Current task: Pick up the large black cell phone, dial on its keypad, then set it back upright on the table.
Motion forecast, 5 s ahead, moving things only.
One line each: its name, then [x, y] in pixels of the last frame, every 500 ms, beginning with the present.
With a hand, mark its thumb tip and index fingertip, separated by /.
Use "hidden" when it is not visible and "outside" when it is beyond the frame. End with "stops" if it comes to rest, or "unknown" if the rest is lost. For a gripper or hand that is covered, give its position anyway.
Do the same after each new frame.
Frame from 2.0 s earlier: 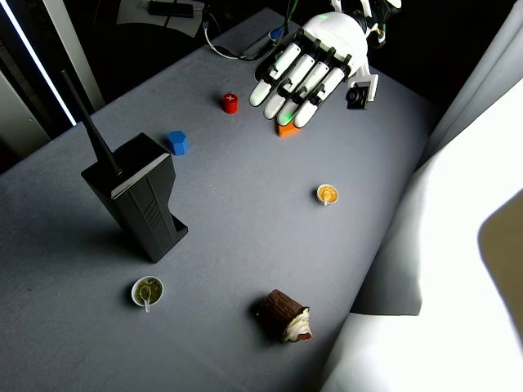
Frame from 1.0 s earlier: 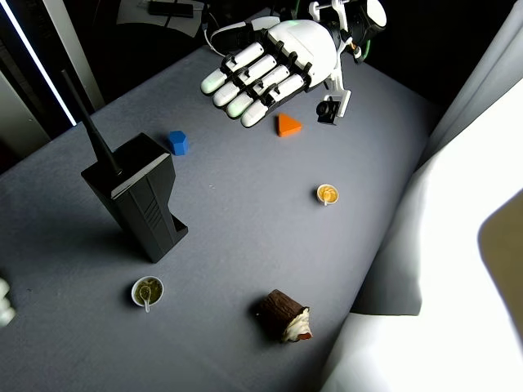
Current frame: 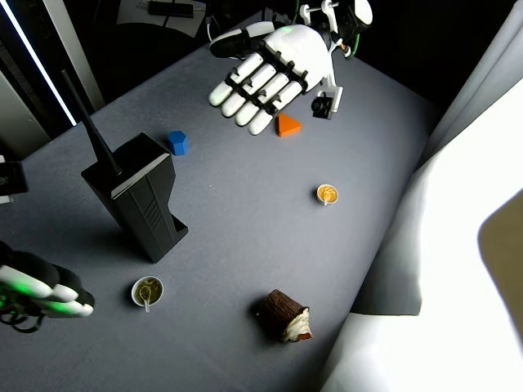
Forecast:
left robot hand: [0, 110]/[62, 282] [0, 104]/[104, 290] [7, 94]/[134, 285] [39, 97]/[139, 288] [50, 107]/[145, 288] [61, 116]/[151, 288] [73, 124]/[156, 288] [89, 129]/[160, 286] [110, 137]/[164, 284] [114, 126]/[168, 260] [122, 122]/[172, 246]
right robot hand: [212, 49]/[212, 103] [209, 42]/[209, 94] [204, 41]/[204, 94] [203, 42]/[203, 97] [201, 40]/[200, 95] [200, 38]/[198, 93] [197, 38]/[193, 92] [193, 40]/[187, 95] [188, 40]/[180, 94] [183, 37]/[171, 91] [179, 36]/[166, 90]

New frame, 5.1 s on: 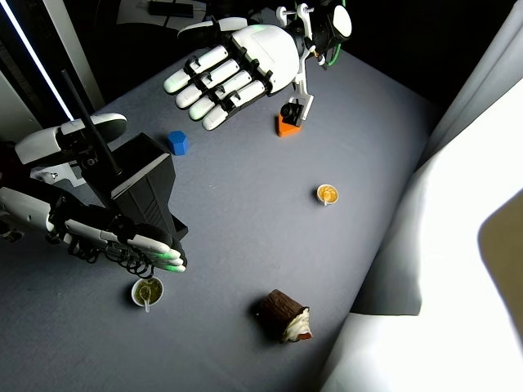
large black cell phone: [137, 190] [137, 190] [145, 182] [136, 181] [104, 194] [68, 181] [38, 162] [29, 141] [66, 127] [94, 124] [107, 132]
left robot hand: [123, 122]/[172, 244] [132, 130]/[177, 237] [139, 137]/[181, 187] [134, 134]/[170, 165] [108, 142]/[147, 174] [71, 110]/[113, 139] [27, 57]/[65, 81] [8, 7]/[39, 20] [45, 3]/[84, 8] [75, 3]/[118, 3] [92, 7]/[134, 7]
right robot hand: [179, 36]/[166, 90] [178, 36]/[164, 91] [173, 38]/[157, 92] [173, 41]/[157, 93] [186, 59]/[163, 99] [222, 94]/[182, 121] [233, 104]/[186, 131] [226, 111]/[171, 138] [210, 113]/[150, 138] [199, 116]/[138, 141] [201, 119]/[145, 151]

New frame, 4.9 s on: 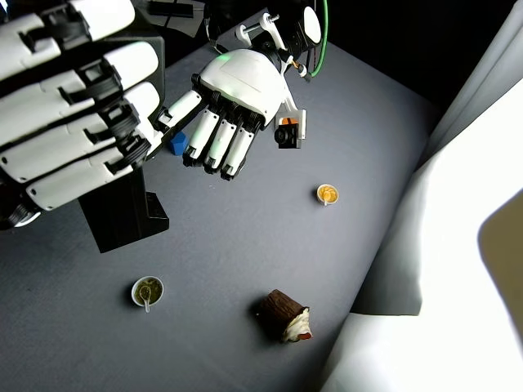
large black cell phone: [105, 134] [115, 125] [109, 127] [105, 133] [117, 146] [130, 160] [146, 174] [161, 187] [162, 188] [160, 188] [157, 188]
left robot hand: [90, 8]/[132, 8] [99, 5]/[140, 5] [94, 5]/[136, 7] [92, 13]/[133, 17] [112, 45]/[150, 55] [132, 78]/[166, 93] [149, 110]/[181, 129] [162, 136]/[193, 156] [164, 138]/[195, 157] [163, 139]/[193, 157] [159, 138]/[189, 154]
right robot hand: [196, 118]/[139, 148] [223, 122]/[171, 161] [211, 121]/[158, 156] [193, 114]/[141, 146] [185, 87]/[153, 132] [178, 60]/[165, 118] [183, 50]/[189, 129] [202, 55]/[225, 159] [240, 67]/[272, 182] [265, 70]/[296, 185] [277, 66]/[310, 182]

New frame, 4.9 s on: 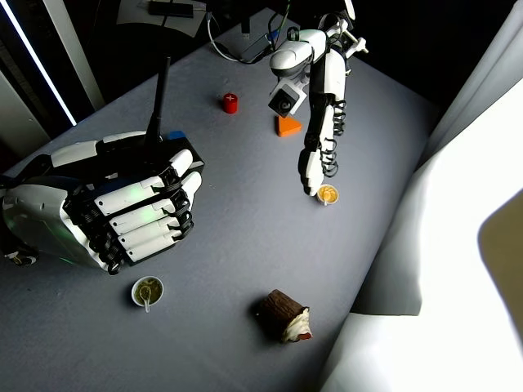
left robot hand: [159, 138]/[189, 154] [159, 138]/[188, 154] [159, 139]/[189, 155] [158, 140]/[187, 155] [158, 140]/[187, 155] [158, 141]/[181, 156] [158, 140]/[173, 155] [157, 138]/[166, 150] [153, 134]/[179, 158] [148, 130]/[197, 171] [112, 94]/[194, 185]
right robot hand: [274, 66]/[306, 183] [288, 65]/[323, 180] [303, 64]/[340, 174] [301, 63]/[338, 175] [298, 62]/[335, 175] [298, 59]/[335, 174] [301, 56]/[337, 172] stops

